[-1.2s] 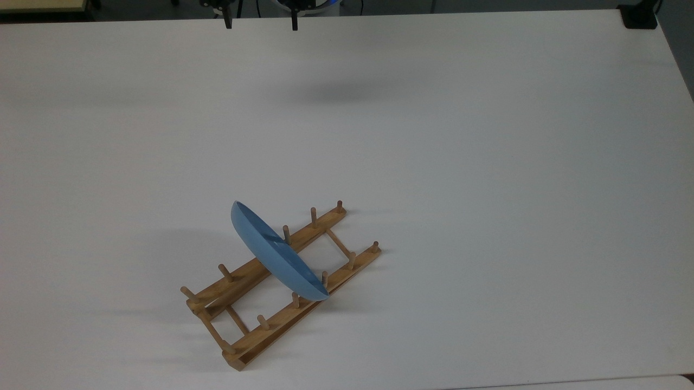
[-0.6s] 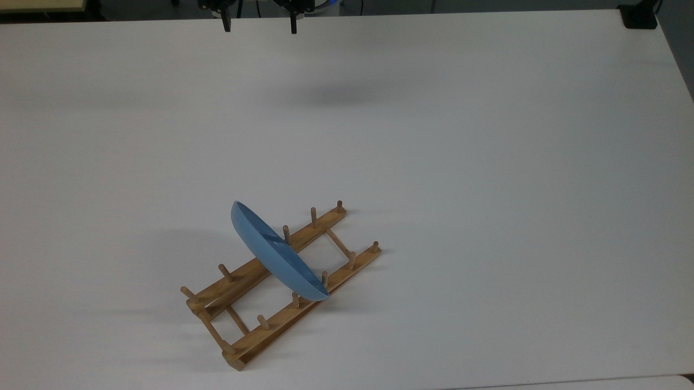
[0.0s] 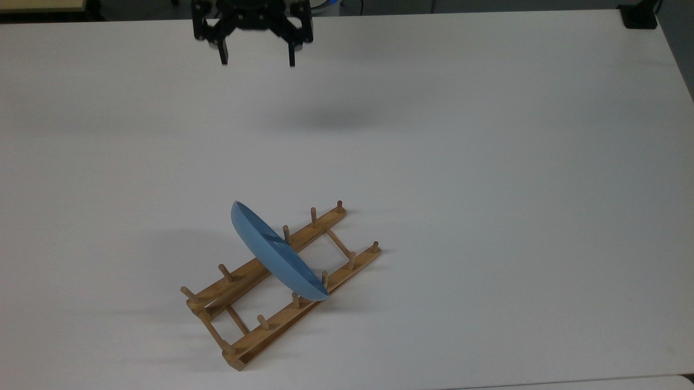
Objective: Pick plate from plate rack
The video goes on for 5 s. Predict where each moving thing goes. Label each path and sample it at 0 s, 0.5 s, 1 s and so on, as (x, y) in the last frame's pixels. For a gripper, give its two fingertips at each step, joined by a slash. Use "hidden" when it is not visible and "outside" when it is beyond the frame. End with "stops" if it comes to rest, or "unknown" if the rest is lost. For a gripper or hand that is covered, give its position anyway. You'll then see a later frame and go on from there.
blue plate: (279, 252) (279, 252) (279, 252) (280, 254) (286, 259) (274, 247) (319, 199) (355, 149) (373, 119) stops
wooden plate rack: (283, 283) (283, 283) (283, 283) (287, 287) (301, 302) stops
gripper: (226, 62)/(289, 63) (219, 143)/(285, 149) (217, 201)/(279, 210) (226, 224)/(246, 227) (232, 226)/(237, 226) (212, 212)/(216, 213) (251, 189)/(254, 189) (301, 142)/(303, 141) (332, 141)/(334, 139) (329, 150)/(342, 140) (302, 134)/(350, 118)

